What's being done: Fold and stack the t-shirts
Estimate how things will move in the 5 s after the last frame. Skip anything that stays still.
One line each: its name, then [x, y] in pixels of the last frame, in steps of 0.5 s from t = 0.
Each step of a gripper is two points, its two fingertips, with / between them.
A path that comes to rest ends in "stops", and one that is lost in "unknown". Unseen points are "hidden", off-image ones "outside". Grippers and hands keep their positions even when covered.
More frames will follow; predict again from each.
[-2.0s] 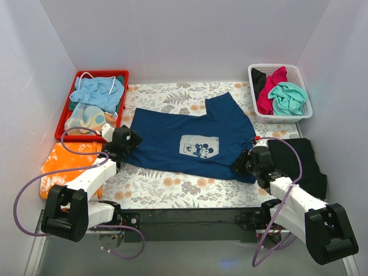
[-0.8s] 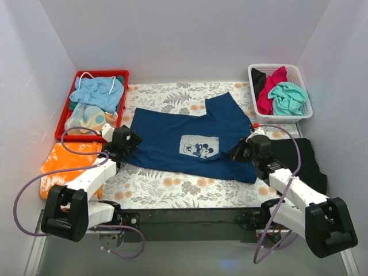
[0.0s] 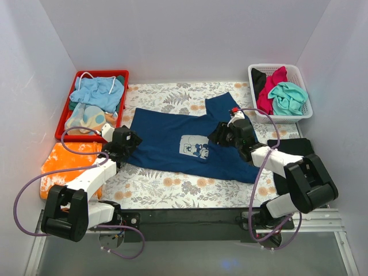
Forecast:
navy blue Mickey Mouse t-shirt: [194, 143] [194, 143] [195, 142] [200, 144] [205, 147] stops
robot's left gripper: [127, 149]/[137, 138] [126, 159]/[136, 146] [123, 162]/[132, 149] [123, 163]/[132, 151] [129, 157]/[139, 146] [137, 159]/[147, 149] [139, 159]/[149, 150] [137, 164]/[147, 155] [130, 174]/[140, 163] [132, 165]/[142, 155] [135, 170]/[144, 160]
robot's right gripper: [208, 136]/[216, 136] [224, 158]/[233, 159] [232, 162]/[240, 167] [244, 163]/[248, 166] [248, 173]/[250, 174] [241, 156]/[245, 158] [230, 146]/[237, 148] [215, 145]/[222, 145] [209, 151]/[216, 150] [207, 148]/[213, 148] [205, 150]/[211, 150]

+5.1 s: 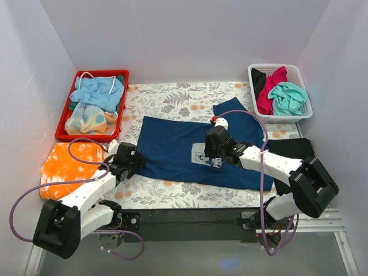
navy blue Mickey Mouse t-shirt: [205, 150] [203, 152] [202, 153] [202, 153] [202, 153] [202, 153] [201, 152] [201, 152] [201, 152] [200, 149] [199, 142]
robot's left gripper: [135, 170]/[144, 160] [131, 177]/[140, 166] [131, 159]/[142, 148] [137, 129]/[149, 120] [136, 126]/[144, 120] [140, 122]/[141, 121] [138, 121]/[139, 120] [137, 123]/[138, 122] [137, 123]/[138, 123] [137, 121]/[138, 121] [135, 110]/[136, 110]
robot's right gripper: [205, 150]/[211, 150] [200, 153]/[206, 152] [201, 149]/[208, 148] [214, 121]/[220, 121] [214, 124]/[220, 124] [215, 122]/[221, 122] [221, 103]/[229, 104] [229, 92]/[237, 93] [227, 100]/[233, 100] [232, 101]/[232, 101] [244, 81]/[244, 81]

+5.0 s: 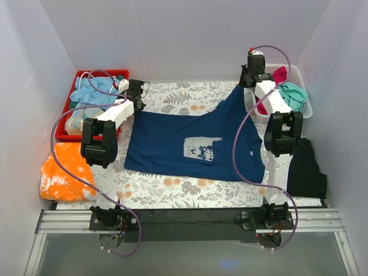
navy blue Mickey Mouse t-shirt: [199, 143] [197, 139] [196, 143] [196, 147] [196, 150] stops
robot's left gripper: [136, 110]/[137, 110] [132, 108]/[133, 107] [130, 116]/[131, 115] [129, 129]/[130, 129] [128, 143]/[130, 141] [126, 145]/[135, 135] [129, 142]/[139, 133] stops
robot's right gripper: [243, 83]/[243, 83] [248, 91]/[248, 91] [254, 107]/[254, 107] [256, 138]/[256, 138] [259, 154]/[260, 154] [250, 153]/[261, 157] [235, 139]/[245, 142] [233, 140]/[234, 140] [230, 137]/[230, 137] [227, 174]/[230, 175] [228, 153]/[233, 154]

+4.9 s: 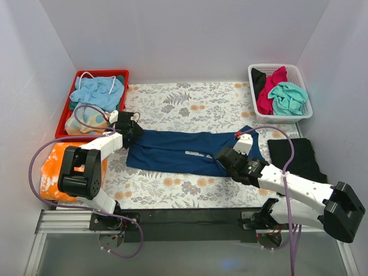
navy blue Mickey Mouse t-shirt: [197, 152] [197, 152] [197, 152] [197, 153] [192, 140] [188, 127] [189, 126] [189, 126] [189, 127] [194, 132] [200, 141]
robot's left gripper: [131, 142]/[140, 133] [132, 140]/[141, 132] [132, 141]/[142, 133] [132, 141]/[141, 133] [128, 132]/[138, 123] [130, 132]/[140, 123] [129, 133]/[139, 124] [126, 137]/[135, 127] [127, 138]/[136, 128] [132, 136]/[141, 127] [137, 136]/[145, 128]
robot's right gripper: [228, 161]/[234, 162] [235, 151]/[240, 152] [240, 169]/[243, 171] [234, 155]/[238, 156] [227, 126]/[230, 126] [211, 102]/[215, 101] [159, 153]/[161, 151] [154, 163]/[155, 161] [148, 166]/[149, 164] [163, 178]/[163, 177] [196, 191]/[196, 191]

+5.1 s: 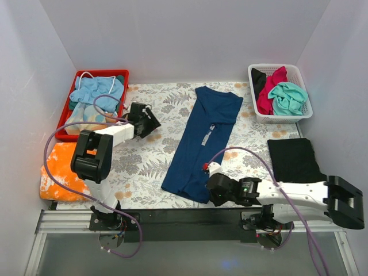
navy blue Mickey Mouse t-shirt: [202, 143] [202, 143] [201, 143] [186, 140] [176, 139] stops
robot's left gripper: [151, 132]/[161, 125] [190, 126]/[200, 123] [193, 120]/[203, 116] [167, 123]/[177, 115] [163, 118]/[173, 112] [162, 115]/[173, 109] [164, 142]/[176, 136] [165, 141]/[176, 135] [163, 142]/[175, 136] [150, 158]/[163, 151] [155, 182]/[163, 178]
robot's right gripper: [210, 198]/[210, 198] [214, 190]/[214, 190] [214, 187]/[214, 187] [214, 188]/[215, 187] [204, 182]/[205, 181] [189, 182]/[190, 181] [192, 185]/[193, 184] [206, 190]/[208, 190] [210, 191]/[210, 190] [210, 187]/[215, 185] [205, 183]/[212, 180]

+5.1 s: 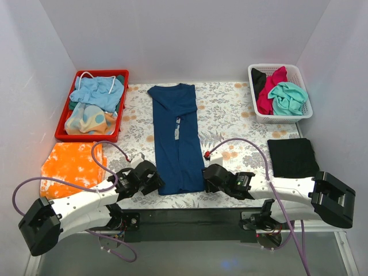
navy blue Mickey Mouse t-shirt: [178, 139] [178, 139] [178, 140] [179, 142] [179, 136] [178, 126] [177, 123] [177, 121] stops
robot's left gripper: [156, 187]/[164, 183] [157, 190]/[162, 187] [156, 191]/[157, 191] [156, 193]/[157, 192] [156, 175]/[157, 174] [153, 148]/[154, 147] [156, 129]/[157, 129] [156, 128]/[158, 127] [152, 124]/[163, 118] [160, 135]/[164, 133] [163, 131]/[167, 129]
robot's right gripper: [204, 183]/[210, 181] [198, 186]/[203, 184] [203, 187]/[203, 187] [205, 189]/[205, 189] [203, 177]/[203, 177] [203, 144]/[203, 144] [199, 132]/[199, 132] [198, 126]/[198, 126] [193, 123]/[204, 120] [190, 139]/[199, 135] [189, 131]/[198, 128]

